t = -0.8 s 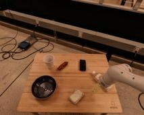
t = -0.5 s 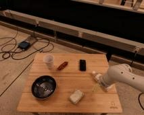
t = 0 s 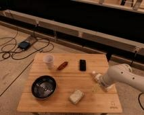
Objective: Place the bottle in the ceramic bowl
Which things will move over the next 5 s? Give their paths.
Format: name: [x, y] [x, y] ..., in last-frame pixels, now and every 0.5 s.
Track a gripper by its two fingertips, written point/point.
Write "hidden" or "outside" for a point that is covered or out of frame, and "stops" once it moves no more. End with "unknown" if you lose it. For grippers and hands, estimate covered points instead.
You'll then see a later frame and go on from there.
plastic bottle with white cap: [103, 82] [103, 82] [103, 82] [103, 82] [103, 82] [103, 82] [104, 81] [98, 79] [90, 77] [77, 76] [66, 77]
robot's right gripper: [92, 92]/[101, 81] [92, 92]/[101, 81] [92, 92]/[101, 81] [94, 91]/[102, 81] [99, 86]/[107, 76] [101, 85]/[108, 76] [101, 84]/[105, 79] [103, 79]/[103, 79] [91, 78]/[91, 77] [76, 77]/[77, 76] [67, 78]/[67, 77]

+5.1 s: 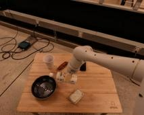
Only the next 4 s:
plastic bottle with white cap: [65, 78] [56, 79] [46, 82] [39, 84] [41, 82] [43, 80] [47, 83] [49, 85] [49, 85]
robot's right gripper: [65, 79]/[66, 78] [57, 80]/[57, 79] [47, 83]/[47, 83] [38, 88]/[38, 83] [34, 91]/[35, 77] [45, 88]/[46, 75] [51, 89]/[50, 76] [52, 87]/[52, 75] [52, 87]/[52, 74]

